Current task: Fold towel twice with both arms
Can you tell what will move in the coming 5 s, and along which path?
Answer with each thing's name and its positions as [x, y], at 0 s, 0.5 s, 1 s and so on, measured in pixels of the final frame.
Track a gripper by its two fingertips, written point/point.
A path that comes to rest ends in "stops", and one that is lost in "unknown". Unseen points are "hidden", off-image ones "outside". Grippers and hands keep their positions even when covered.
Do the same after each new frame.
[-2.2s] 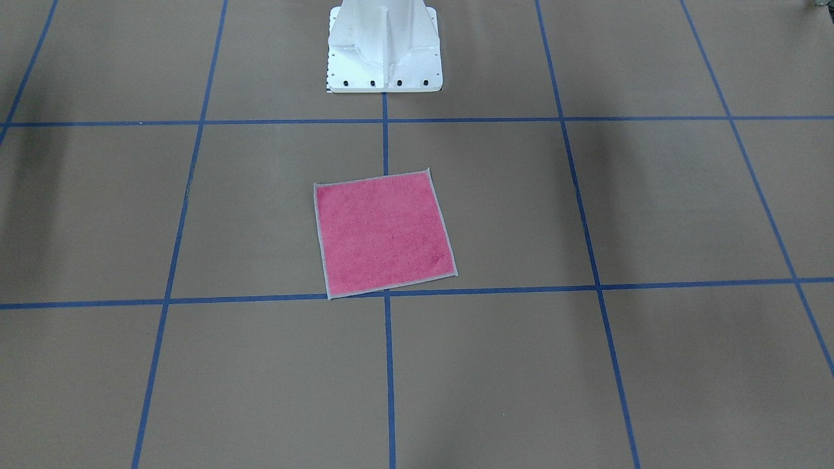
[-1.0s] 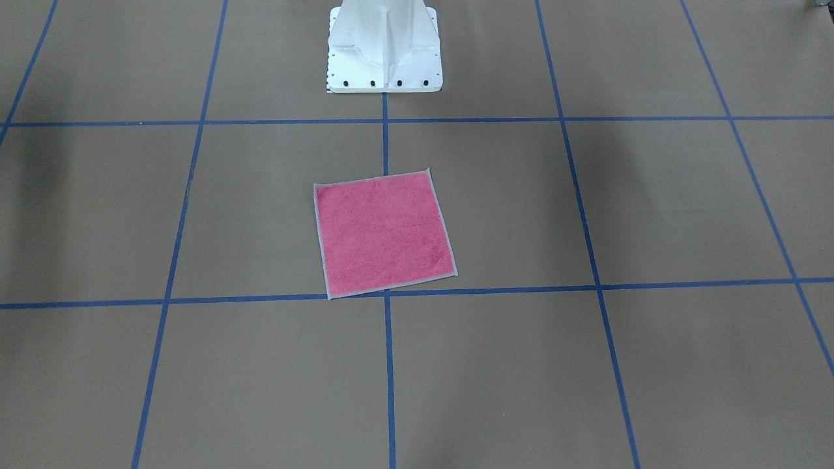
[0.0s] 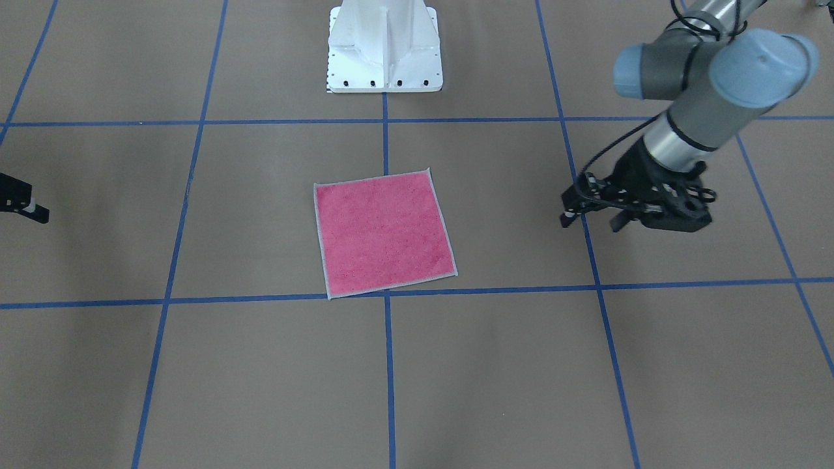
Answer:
robot's left gripper: [613, 229]/[566, 225] [494, 196]/[456, 198] [457, 175]/[419, 178] [447, 169]/[412, 171] [442, 174]/[411, 177] [438, 175]/[412, 178] [435, 177]/[412, 179] [429, 177]/[412, 179] [420, 178]/[412, 179] [415, 177]/[414, 178] [413, 177]/[413, 177]
robot's right gripper: [45, 221]/outside [141, 227]/[93, 240] [232, 213]/[191, 222] [271, 199]/[230, 210] [281, 194]/[241, 205] [283, 193]/[243, 204] [284, 192]/[244, 204] [284, 193]/[245, 204] [283, 193]/[245, 204] [287, 190]/[250, 201] [317, 184]/[280, 194]

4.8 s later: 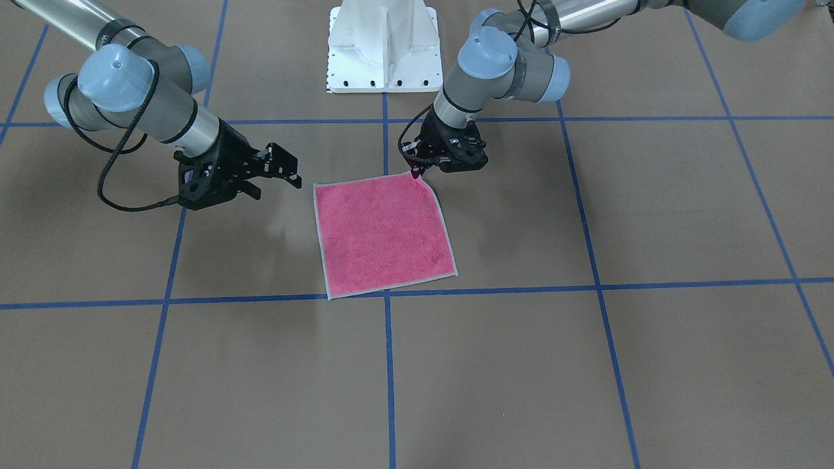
robot's left gripper: [414, 177]/[413, 177] [413, 176]/[412, 176] [413, 176]/[412, 176] [412, 176]/[412, 176] [413, 176]/[412, 176] [413, 176]/[412, 176] [412, 174]/[411, 174] [412, 170]/[412, 170] [425, 182]/[425, 182] [439, 203]/[438, 203] [446, 215]/[446, 215]
robot's right gripper: [301, 185]/[263, 196] [331, 186]/[294, 195] [335, 187]/[302, 194] [333, 187]/[308, 192] [332, 188]/[309, 193] [327, 191]/[314, 193] [322, 191]/[321, 191] [331, 179]/[331, 179] [327, 195]/[327, 195] [327, 219]/[326, 219] [318, 238]/[317, 238]

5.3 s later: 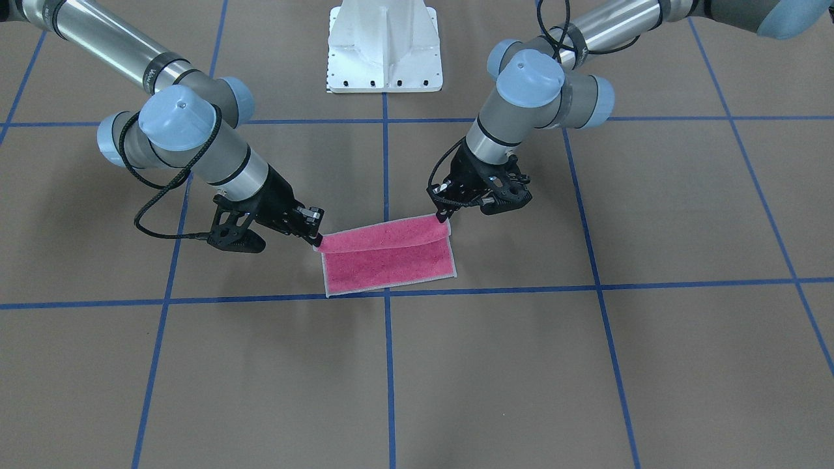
robot's left gripper: [441, 220]/[440, 220] [444, 230]/[443, 230] [447, 239]/[447, 240] [450, 244]/[449, 244] [447, 243]/[446, 243] [447, 244]/[446, 244] [464, 245]/[440, 252] [465, 241]/[429, 253] [452, 239]/[416, 253] [439, 240]/[404, 254] [428, 249]/[392, 262]
robot's right gripper: [319, 243]/[319, 243] [330, 251]/[329, 250] [328, 253]/[328, 253] [327, 258]/[327, 258] [330, 258]/[330, 258] [332, 257]/[331, 257] [334, 262]/[312, 260] [330, 269]/[290, 264] [294, 280]/[253, 277] [275, 285]/[233, 281] [254, 287]/[213, 284]

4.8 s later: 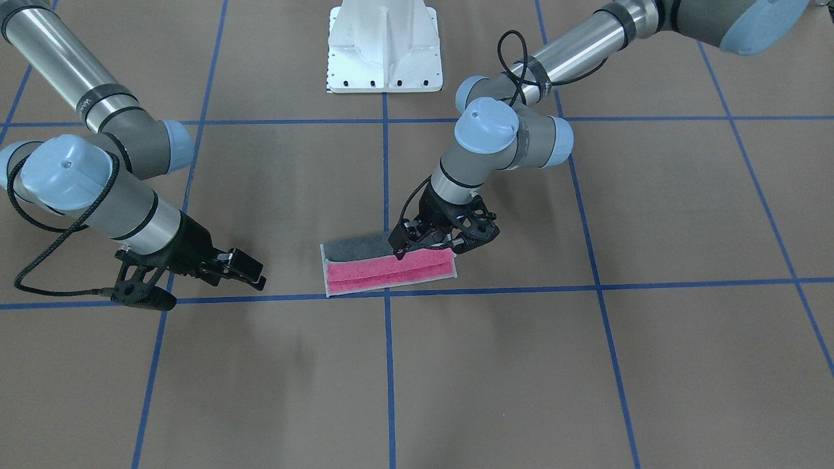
robot's left gripper: [434, 244]/[398, 257] [424, 251]/[387, 264] [417, 264]/[380, 277] [405, 271]/[367, 283] [394, 280]/[355, 293] [396, 289]/[357, 303] [422, 311]/[380, 326] [453, 319]/[411, 335] [468, 321]/[427, 336] stops
robot's right gripper: [264, 286]/[222, 283] [244, 287]/[203, 284] [230, 287]/[189, 285] [227, 287]/[185, 285] [224, 287]/[183, 285] [226, 286]/[185, 284] [279, 264]/[238, 261] [332, 251]/[291, 248] [345, 255]/[306, 252] [346, 253]/[311, 251] [336, 255]/[320, 254]

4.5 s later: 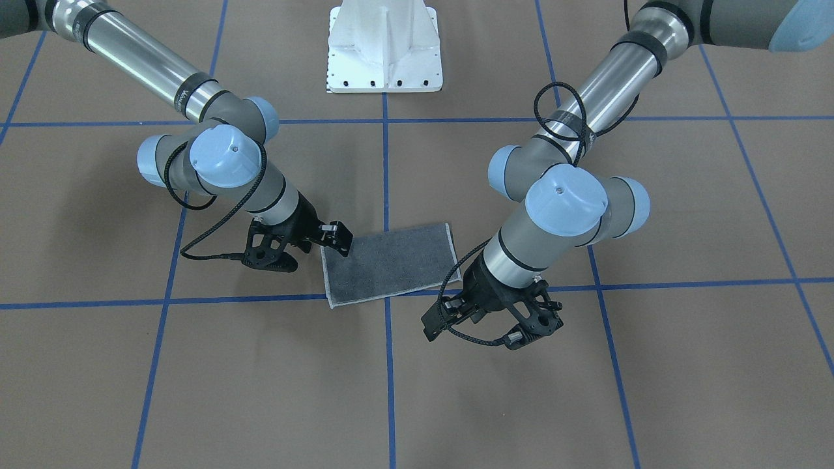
pink and grey towel: [390, 263] [387, 258] [385, 254] [384, 242] [388, 213] [409, 195] stops
robot's left gripper: [470, 321]/[429, 336] [472, 321]/[432, 336] [475, 323]/[434, 338] [477, 324]/[436, 340] [478, 325]/[438, 341] [484, 326]/[444, 342] [492, 327]/[452, 343] [497, 329]/[457, 344] [526, 318]/[489, 334] [561, 266]/[528, 278] [511, 196]/[482, 204]
robot's right gripper: [346, 253]/[311, 251] [335, 255]/[320, 254] [329, 250]/[328, 250] [327, 213]/[327, 213] [363, 162]/[363, 162] [410, 140]/[410, 140] [433, 140]/[416, 144] [434, 145]/[394, 152] [369, 188]/[328, 192] [306, 231]/[264, 236] [289, 249]/[245, 254]

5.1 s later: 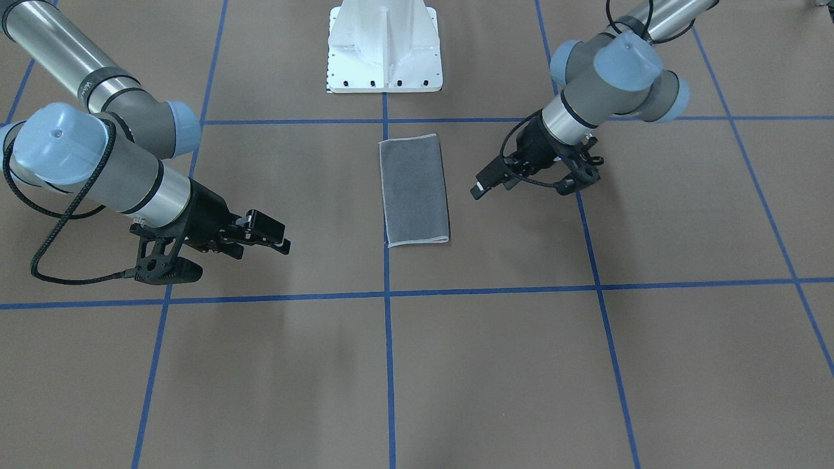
robot's left gripper: [504, 190]/[475, 198] [465, 155]/[436, 160] [450, 141]/[422, 145] [442, 133]/[413, 137] [435, 134]/[411, 137] [429, 135]/[410, 137] [429, 138]/[412, 140] [433, 145]/[417, 147] [440, 143]/[420, 146] [446, 138]/[426, 141] [447, 142]/[427, 145]

